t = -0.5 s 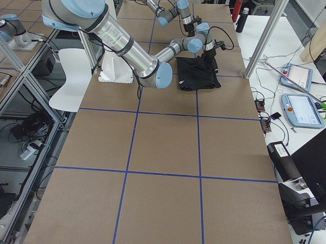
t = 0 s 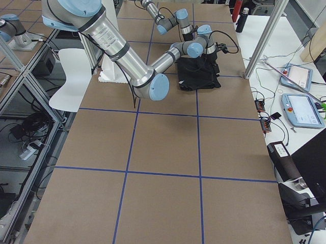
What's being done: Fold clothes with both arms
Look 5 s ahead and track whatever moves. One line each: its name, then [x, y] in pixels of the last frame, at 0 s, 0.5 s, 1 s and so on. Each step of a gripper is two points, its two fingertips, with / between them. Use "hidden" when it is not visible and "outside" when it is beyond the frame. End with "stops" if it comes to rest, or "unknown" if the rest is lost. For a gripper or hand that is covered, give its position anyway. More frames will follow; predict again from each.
robot's left gripper: [193, 52]/[192, 56] [196, 59]/[195, 61] [200, 58]/[200, 58] [215, 55]/[215, 55] [220, 52]/[221, 54] [213, 39]/[212, 45] [205, 16]/[201, 23] [200, 1]/[196, 7] outside/[188, 1] outside/[177, 2] outside/[176, 0]
robot's right gripper: [213, 70]/[217, 76] [212, 72]/[217, 78] [212, 73]/[216, 79] [212, 74]/[216, 80] [211, 74]/[215, 80] [213, 77]/[217, 85] [208, 93]/[214, 102] [193, 126]/[200, 139] [165, 163]/[167, 180] [160, 170]/[161, 188] [162, 169]/[163, 187]

